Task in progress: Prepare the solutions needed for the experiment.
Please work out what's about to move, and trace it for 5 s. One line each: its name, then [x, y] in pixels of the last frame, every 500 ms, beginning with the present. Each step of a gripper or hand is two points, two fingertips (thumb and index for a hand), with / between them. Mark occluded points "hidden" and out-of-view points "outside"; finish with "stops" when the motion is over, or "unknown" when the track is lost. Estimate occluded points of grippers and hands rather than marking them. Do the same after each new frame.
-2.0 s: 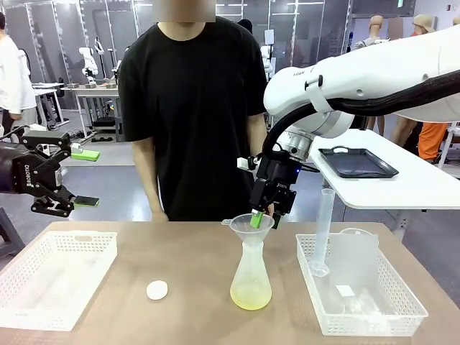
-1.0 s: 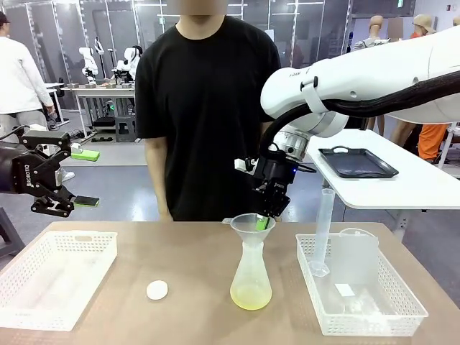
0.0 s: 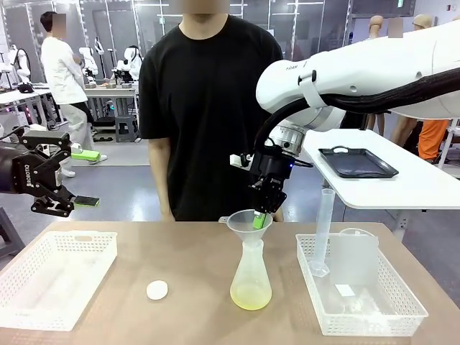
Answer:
clear plastic funnel: [249, 230] [250, 219] [251, 207] [252, 197] [262, 194] [305, 198] [338, 214] [355, 238] [361, 259] [354, 278] [355, 295]
conical flask with yellow liquid: [251, 277] [251, 277] [251, 277] [251, 277] [251, 277] [251, 277] [251, 277] [251, 277] [249, 275] [242, 265] [229, 244]
hand on the left: [174, 224]/[170, 231] [174, 224]/[171, 230] [175, 224]/[171, 230] [175, 224]/[171, 230] [175, 224]/[171, 230] [175, 224]/[171, 230] [174, 223]/[170, 230] [173, 222]/[168, 229] [172, 221]/[168, 227] [172, 219]/[168, 224] [171, 216]/[167, 221]
hand on the right: [272, 218]/[277, 224] [271, 219]/[277, 224] [270, 219]/[277, 224] [270, 219]/[277, 224] [270, 219]/[277, 224] [270, 219]/[277, 224] [262, 225]/[275, 233] [249, 234]/[271, 249] [240, 241]/[263, 257] [236, 233]/[249, 248] [231, 210]/[233, 227]
robot's right gripper: [259, 228]/[258, 228] [259, 217]/[258, 217] [260, 204]/[260, 204] [262, 194]/[261, 194] [266, 190]/[266, 190] [311, 193]/[310, 193] [375, 217]/[374, 216] [383, 239]/[382, 238] [373, 259]/[372, 258] [373, 274]/[362, 271] [376, 275]/[355, 268]

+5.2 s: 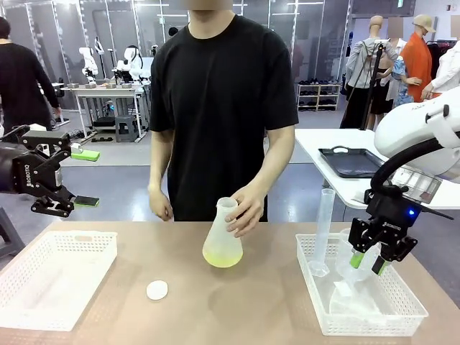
conical flask with yellow liquid: [224, 236] [227, 230] [231, 224] [224, 211] [226, 211] [229, 215] [222, 232] [199, 271] [198, 277] stops
white screw cap: [157, 290] [184, 240] [211, 190] [223, 177] [223, 178] [226, 183] [218, 198] [198, 236] [195, 244] stops
hand on the left: [171, 215]/[167, 220] [190, 198]/[190, 209] [208, 181]/[213, 198] [219, 172]/[223, 180] [217, 173]/[212, 186] [219, 164]/[215, 170] [215, 192]/[214, 205] [202, 224]/[191, 240] [199, 217]/[188, 228] [164, 217]/[159, 223] [182, 218]/[176, 224]
hand on the right: [229, 201]/[226, 219] [228, 194]/[228, 211] [228, 188]/[229, 203] [224, 179]/[223, 190] [222, 183]/[224, 194] [217, 187]/[230, 200] [232, 190]/[243, 206] [271, 204]/[275, 208] [266, 210]/[269, 215] [259, 206]/[261, 211] [268, 201]/[271, 206]
robot's right gripper: [376, 275]/[355, 268] [376, 275]/[355, 268] [367, 246]/[347, 237] [342, 205]/[330, 185] [332, 199]/[328, 171] [346, 211]/[343, 167] stops

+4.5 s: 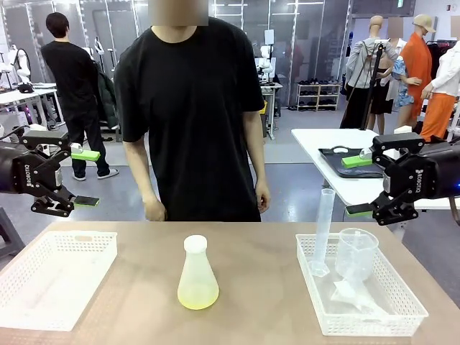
clear plastic funnel: [359, 301] [359, 301] [359, 301] [359, 301] [358, 301] [356, 288] [348, 229] [339, 169] [348, 160] [357, 162] [357, 164]
white perforated basket: [357, 285] [357, 285] [357, 285] [357, 285] [357, 284] [354, 272] [345, 218] [335, 165] [345, 155] [357, 156] [357, 157]
clear graduated cylinder: [322, 234] [322, 234] [322, 234] [322, 234] [322, 233] [321, 224] [320, 181] [319, 139] [331, 134] [344, 137] [343, 138]
clear plastic beaker: [356, 254] [356, 254] [356, 254] [356, 254] [356, 254] [354, 244] [346, 198] [337, 152] [348, 146] [360, 149] [360, 149]
hand on the left: [164, 217]/[159, 223] [182, 218]/[176, 224] [201, 218]/[194, 225] [291, 236]/[291, 246] [366, 307]/[371, 324] [363, 295]/[368, 306] [353, 233]/[354, 243] [343, 170]/[340, 179] [351, 156]/[350, 166] [362, 154]/[362, 166] [363, 156]/[361, 169]
hand on the right: [259, 206]/[261, 211] [268, 201]/[271, 206] [278, 196]/[281, 200] [296, 198]/[298, 204] [310, 225]/[331, 228] [315, 221]/[338, 221] [314, 182]/[332, 181] [314, 144]/[327, 142] [326, 138]/[337, 137] [338, 140]/[349, 141] [338, 141]/[349, 143]
robot's left gripper: [100, 158]/[100, 200] [100, 158]/[100, 200] [96, 175]/[94, 200] [108, 183]/[110, 194] [108, 184]/[109, 195] [130, 180]/[134, 188] [140, 200]/[158, 197] [139, 204]/[159, 201] [153, 213]/[176, 201] [150, 222]/[175, 203] [154, 217]/[179, 199]

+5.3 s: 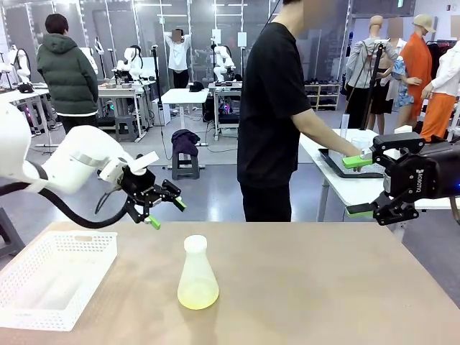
white perforated basket: [53, 280] [53, 280] [53, 280] [53, 280] [53, 280] [57, 280] [65, 279] [71, 279] stops
robot's left gripper: [161, 227]/[185, 209] [167, 238]/[191, 221] [171, 250]/[197, 234] [170, 251]/[197, 235] [178, 271]/[206, 255] [174, 264]/[204, 247] [185, 268]/[216, 252] [191, 267]/[222, 253] [196, 267]/[220, 256] [201, 265]/[215, 259] [206, 262]/[210, 261]

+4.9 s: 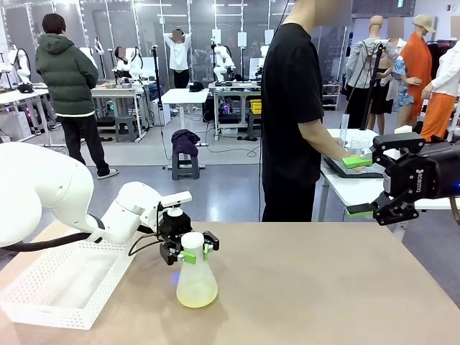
conical flask with yellow liquid: [196, 275] [192, 271] [185, 254] [165, 219] [117, 205] [77, 208] [64, 228] [67, 247] [75, 261] [78, 264] [78, 265]
white screw cap: [193, 240] [191, 236] [185, 218] [160, 186] [105, 172] [58, 176] [44, 197] [50, 216] [63, 229] [67, 233] [67, 234]
robot's left gripper: [207, 263]/[209, 261] [202, 259]/[210, 256] [196, 243]/[204, 240] [171, 209]/[179, 204] [125, 192]/[133, 187] [78, 196]/[85, 189] [65, 214]/[71, 207] [70, 232]/[76, 226] [81, 245]/[86, 239] [85, 249]/[90, 243] [77, 259]/[92, 243]

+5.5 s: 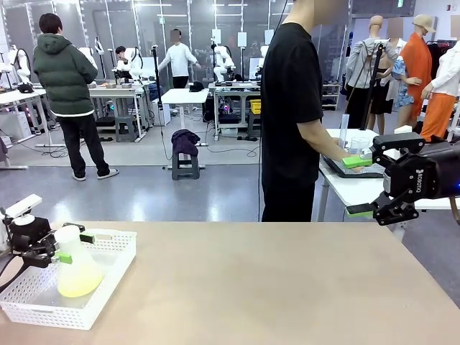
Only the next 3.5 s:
robot's left gripper: [71, 262]/[92, 242] [71, 262]/[92, 242] [71, 262]/[92, 242] [58, 254]/[78, 233] [26, 239]/[46, 221] outside/[24, 217] outside/[22, 214] outside/[23, 212]

